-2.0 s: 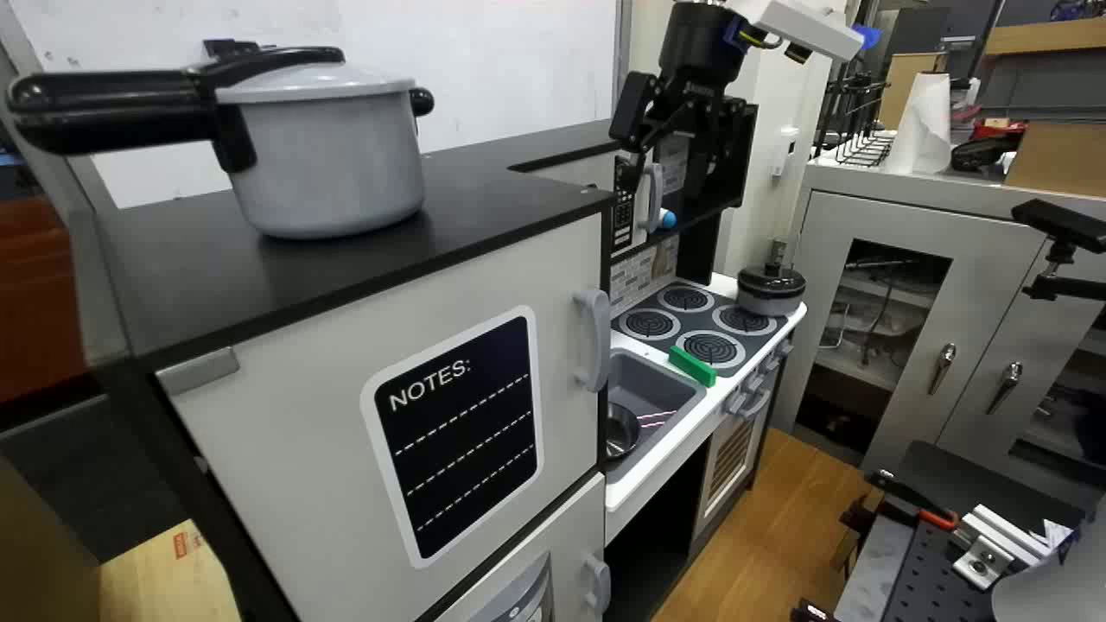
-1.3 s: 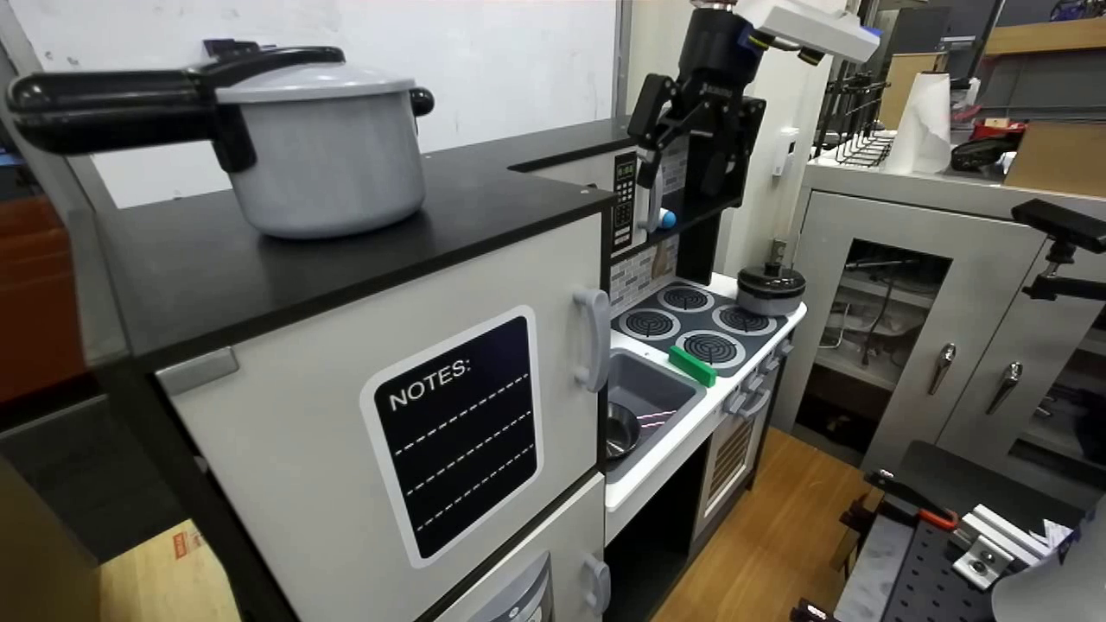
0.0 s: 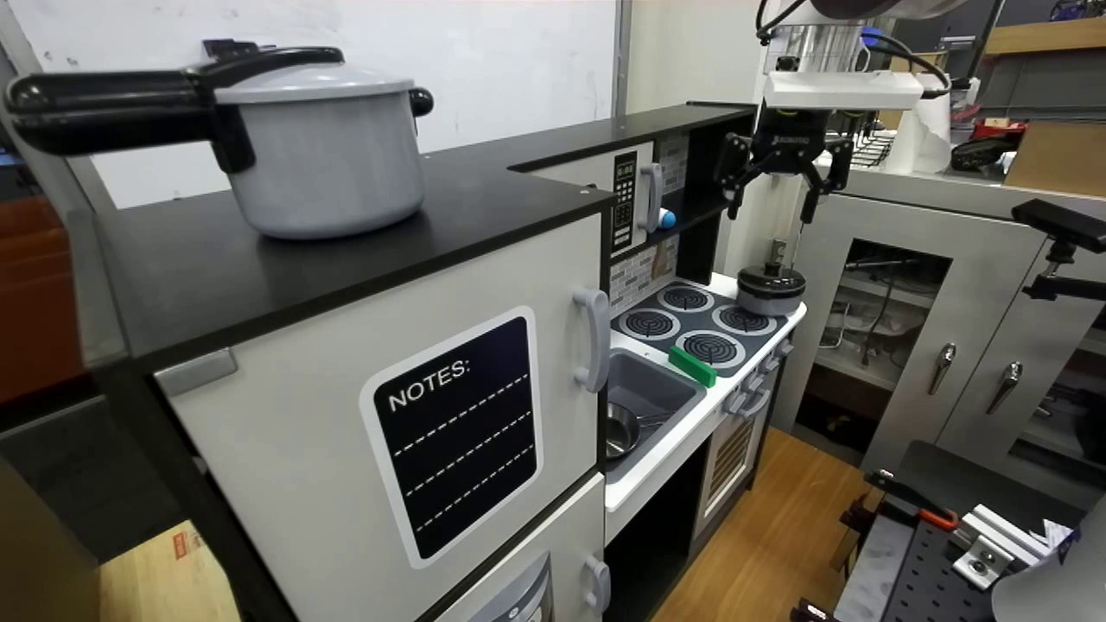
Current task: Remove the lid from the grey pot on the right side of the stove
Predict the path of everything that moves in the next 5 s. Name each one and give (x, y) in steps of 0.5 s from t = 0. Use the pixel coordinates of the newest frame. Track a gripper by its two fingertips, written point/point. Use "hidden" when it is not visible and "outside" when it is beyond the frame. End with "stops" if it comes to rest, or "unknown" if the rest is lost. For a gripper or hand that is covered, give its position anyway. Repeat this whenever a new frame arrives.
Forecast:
gripper: (801, 219)/(735, 216) (805, 217)/(737, 213) (844, 217)/(779, 218) (854, 210)/(790, 211) (858, 215)/(795, 215) (855, 211)/(795, 212) (851, 216)/(791, 217) (845, 245)/(788, 245) (834, 245)/(781, 245) (833, 248)/(780, 248) (822, 248)/(775, 243)

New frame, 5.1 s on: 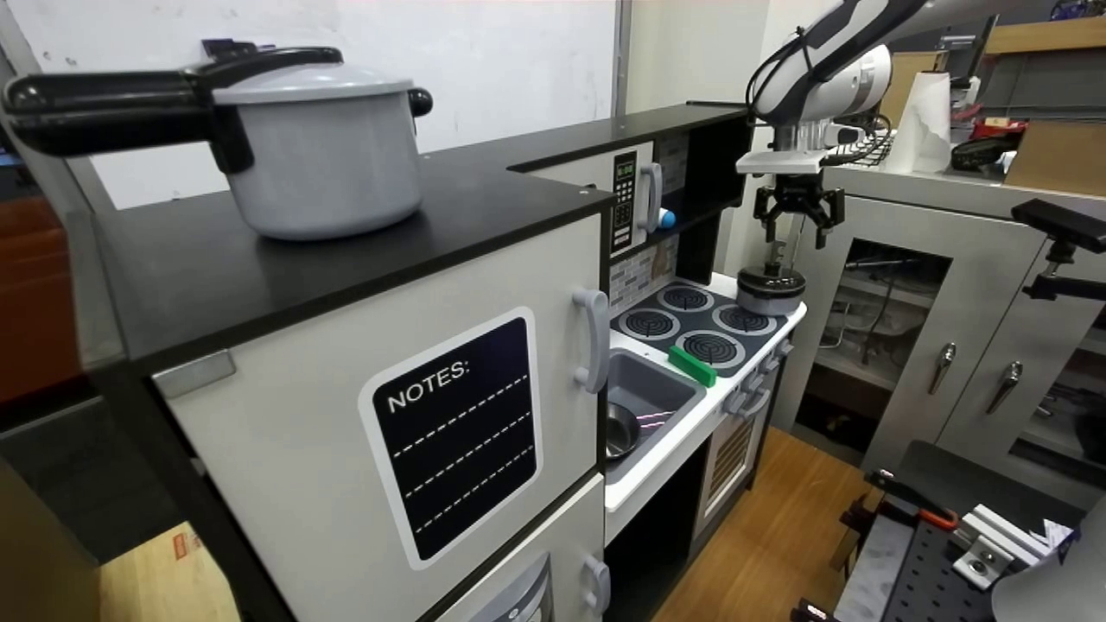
black round pot lid: (771, 280) (771, 280) (771, 280) (771, 280) (771, 280) (776, 278) (774, 267) (767, 254) (750, 274) (740, 287) (734, 301)
gripper: (820, 248)/(774, 242) (806, 257)/(762, 251) (812, 258)/(767, 252) (802, 267)/(758, 262) (797, 272)/(763, 268) (787, 272)/(771, 270) (784, 260)/(768, 257) (778, 248)/(760, 246) (761, 266)/(741, 265) (752, 278)/(733, 278) (744, 293)/(725, 294)

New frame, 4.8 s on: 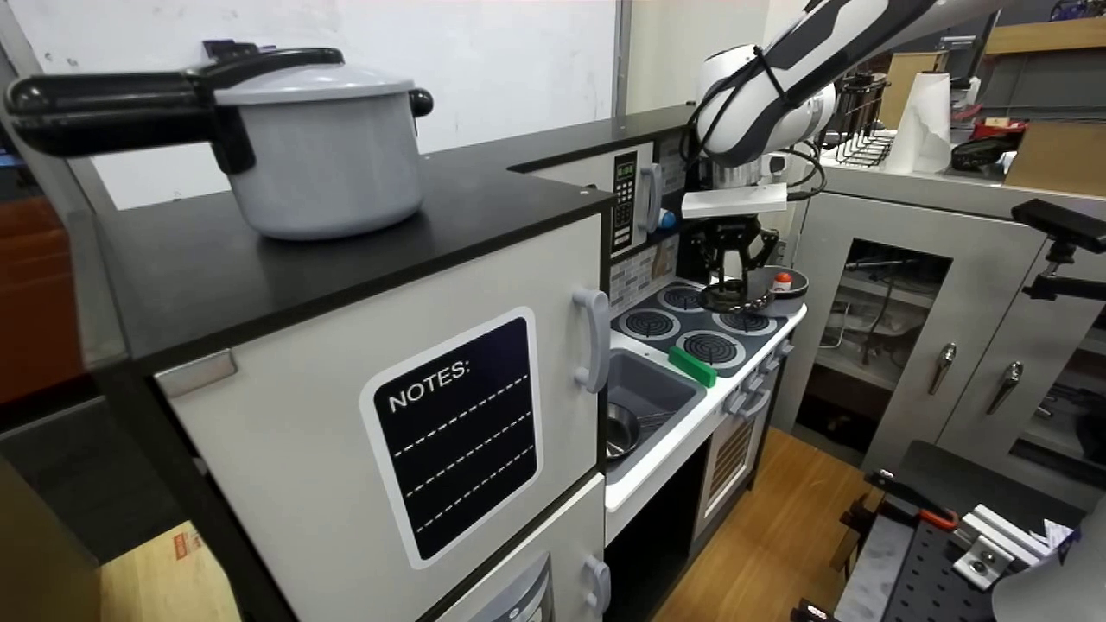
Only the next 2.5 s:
black round pot lid: (734, 297) (734, 307) (733, 317) (731, 322) (732, 322) (726, 335)
gripper: (744, 289)/(724, 289) (746, 294)/(727, 294) (741, 310)/(722, 311) stops

